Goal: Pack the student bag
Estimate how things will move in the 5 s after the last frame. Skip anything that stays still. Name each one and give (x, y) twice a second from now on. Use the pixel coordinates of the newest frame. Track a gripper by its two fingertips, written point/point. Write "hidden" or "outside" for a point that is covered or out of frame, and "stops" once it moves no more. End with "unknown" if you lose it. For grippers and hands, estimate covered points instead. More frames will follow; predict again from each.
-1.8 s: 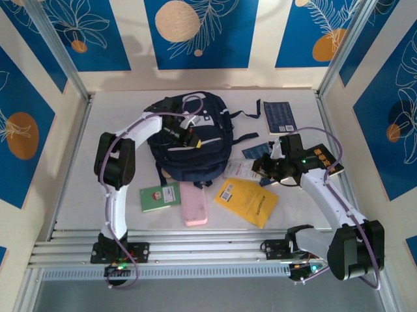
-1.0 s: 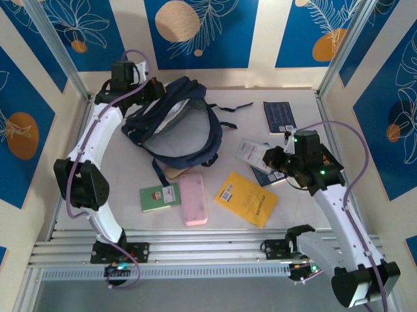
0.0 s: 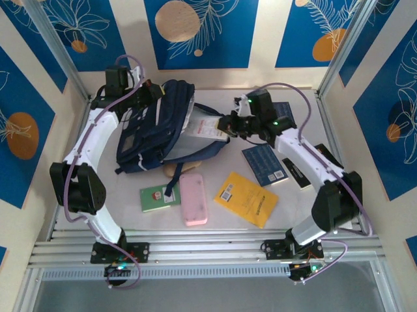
navy blue backpack: (169, 127) (168, 126) (164, 125) (152, 125) (143, 125) (143, 125) (145, 125) (151, 123) (157, 122) (166, 122) (179, 123)
tan glasses case: (182, 165) (183, 165) (183, 164) (183, 164) (183, 164) (183, 164) (187, 162) (206, 150) (224, 139) (214, 134) (195, 134)
robot's left gripper: (164, 92)/(164, 92) (165, 90)/(165, 90) (152, 84)/(152, 84) (134, 84)/(134, 84) (136, 91)/(136, 91) (137, 91)/(137, 91) (138, 91)/(138, 91) (139, 91)/(139, 91) (150, 84)/(150, 84) (158, 87)/(158, 87) (172, 86)/(172, 86)
robot's right gripper: (216, 127)/(217, 127) (180, 125)/(180, 125) (161, 124)/(176, 128) (187, 118)/(201, 116) (180, 165)/(185, 150) (175, 171)/(178, 156) (181, 166)/(184, 156) (202, 159)/(208, 150) (216, 139)/(228, 134) (205, 127)/(216, 129) (183, 121)/(193, 128)

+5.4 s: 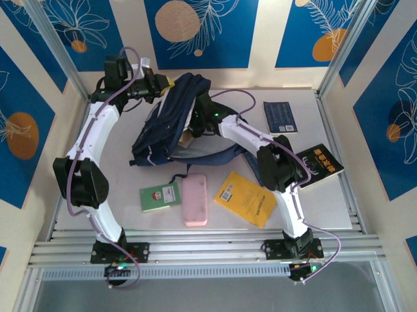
navy blue backpack: (188, 123) (188, 123) (182, 125) (175, 129) (168, 132) stops
pink pencil case: (195, 200) (195, 200) (195, 200) (195, 200) (195, 200) (195, 200) (195, 200) (195, 200) (196, 196) (199, 189) (202, 181)
robot's left gripper: (174, 84)/(174, 84) (174, 83)/(174, 83) (162, 86)/(162, 86) (160, 91)/(160, 91) (169, 105)/(178, 99) (151, 152)/(161, 146) (145, 168)/(158, 165) (144, 170)/(158, 167) (144, 170)/(158, 168) (144, 171)/(159, 168) (163, 167)/(173, 160)
robot's right gripper: (177, 119)/(186, 129) (168, 116)/(179, 126) (182, 116)/(197, 120) (211, 135)/(229, 136) (216, 160)/(235, 160) (200, 199)/(223, 195) (187, 215)/(210, 209) (184, 214)/(208, 209) (184, 214)/(208, 211) (193, 211)/(214, 209) (195, 198)/(215, 192)

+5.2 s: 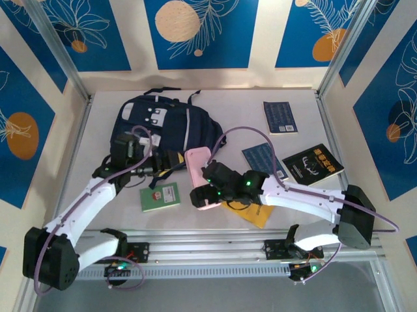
pink pencil case: (203, 178) (203, 178) (204, 178) (203, 170) (202, 158) (201, 146) (205, 147) (220, 147) (246, 153) (249, 160) (249, 162)
robot's left gripper: (173, 166)/(183, 160) (191, 169)/(199, 166) (201, 166)/(204, 165) (195, 158)/(198, 156) (190, 138)/(191, 134) (191, 138)/(192, 133) (194, 140)/(196, 135) (184, 152)/(193, 141) (180, 127)/(198, 126) (185, 127)/(195, 125) (193, 132)/(197, 131)
robot's right gripper: (196, 197)/(215, 190) (194, 199)/(213, 191) (196, 198)/(216, 190) (213, 180)/(233, 178) (223, 162)/(229, 175) (217, 152)/(217, 163) (215, 151)/(215, 158) (227, 152)/(227, 156) (252, 158)/(255, 162) (254, 163)/(257, 166) (253, 165)/(256, 169)

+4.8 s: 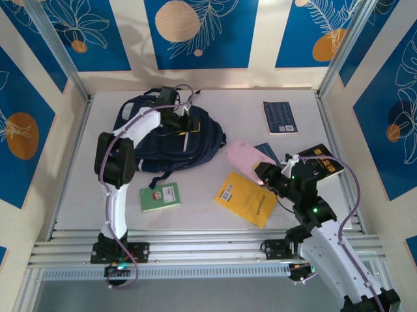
navy blue backpack: (167, 133) (167, 133) (175, 131) (177, 130) (180, 128) (182, 127) (173, 125) (163, 123) (163, 133) stops
pink pencil case: (251, 162) (247, 162) (244, 157) hidden hidden hidden hidden hidden hidden hidden hidden
robot's left gripper: (190, 132)/(198, 130) (193, 131)/(193, 131) (190, 112)/(190, 112) (186, 105)/(186, 105) (186, 104)/(186, 104) (182, 98)/(182, 98) (173, 96)/(173, 96) (162, 93)/(162, 93) (182, 97)/(189, 96) (157, 111)/(167, 110) (131, 184)/(152, 173)
robot's right gripper: (255, 165)/(258, 169) (252, 165)/(255, 168) (250, 160)/(254, 164) (238, 147)/(242, 151) (206, 127)/(211, 131) (171, 124)/(184, 134) (183, 121)/(201, 129) (200, 121)/(220, 127) (211, 149)/(232, 153) (214, 157)/(236, 159) (209, 183)/(230, 181)

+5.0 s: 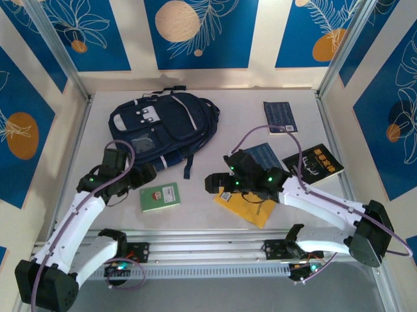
small green notebook: (160, 197) (162, 197) (164, 197) (165, 197) (164, 197) (166, 195) (176, 190) (174, 190) (176, 188) (175, 183) (173, 160)
robot's left gripper: (131, 184)/(151, 173) (131, 197)/(149, 185) (143, 199)/(156, 190) (146, 201)/(159, 192) (147, 202)/(159, 194) (147, 203)/(161, 193) (152, 200)/(165, 188) (160, 199)/(166, 191) (161, 191)/(163, 188) (160, 186)/(161, 183) (157, 162)/(158, 160)
robot's right gripper: (208, 184)/(230, 182) (191, 196)/(211, 196) (173, 192)/(188, 196) (173, 193)/(184, 196) (176, 194)/(183, 195) (181, 193)/(181, 193) (191, 189)/(191, 189) (190, 189)/(190, 189) (190, 190)/(195, 195) (195, 182)/(206, 190) (199, 173)/(214, 183)

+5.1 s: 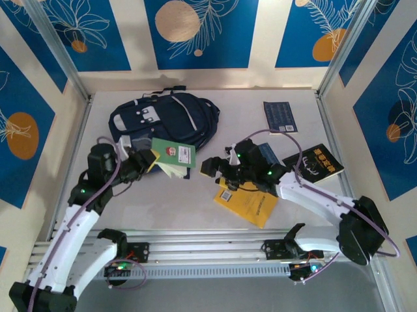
small green notebook: (173, 155) (179, 147) (187, 148) (194, 148) (200, 149) (209, 151) (218, 155) (220, 155) (220, 155) (209, 146) (210, 148)
robot's left gripper: (157, 157)/(158, 155) (163, 147)/(166, 149) (183, 143)/(186, 147) (194, 150)/(196, 154) (197, 158)/(198, 162) (181, 155)/(197, 177) (195, 163)/(207, 158) (208, 151)/(211, 145) (210, 145)/(210, 144) (198, 139)/(199, 138) (201, 141)/(201, 140)
robot's right gripper: (201, 170)/(216, 180) (217, 155)/(232, 164) (219, 147)/(232, 161) (208, 132)/(218, 151) (206, 145)/(207, 148) (216, 147)/(217, 149) (225, 150)/(226, 151) (224, 149)/(224, 150) (222, 149)/(225, 152) (225, 150)/(232, 163) (210, 150)/(214, 158)

